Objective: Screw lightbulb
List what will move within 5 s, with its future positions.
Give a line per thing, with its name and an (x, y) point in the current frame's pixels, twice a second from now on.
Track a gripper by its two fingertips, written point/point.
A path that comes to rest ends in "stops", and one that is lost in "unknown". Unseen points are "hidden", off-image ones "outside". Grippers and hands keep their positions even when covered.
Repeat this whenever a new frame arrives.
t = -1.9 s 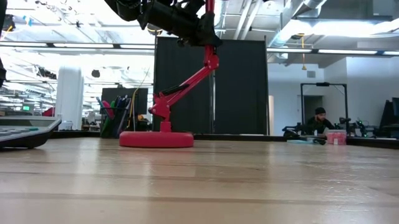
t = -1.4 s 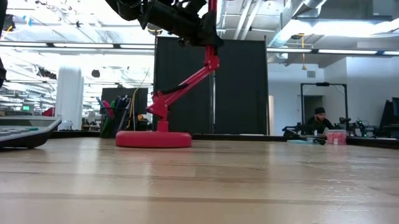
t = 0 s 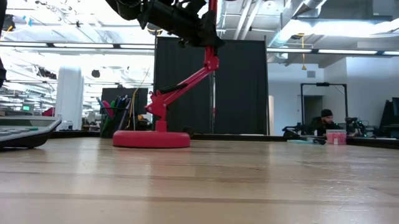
robot's left gripper: (222, 47)/(224, 47) (225, 46)/(227, 45) (227, 44)/(229, 43) (230, 40)/(232, 39) stops

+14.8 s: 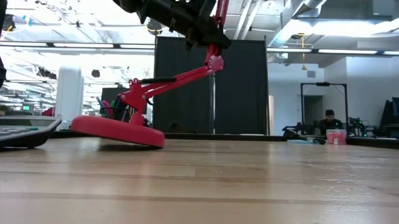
red articulated desk lamp: (155, 89) (155, 89) (154, 88) (152, 88) (152, 88) (152, 88) (152, 88) (149, 87) (147, 86) (147, 86) (160, 89)
robot's left gripper: (228, 47)/(230, 45) (229, 47)/(230, 45) (228, 48)/(230, 46) (228, 48)/(230, 46) (228, 47)/(230, 46) (228, 47)/(230, 46) (228, 48)/(230, 46) (227, 50)/(228, 49) (227, 51)/(228, 50) (228, 49)/(229, 48) (234, 38)/(235, 36)

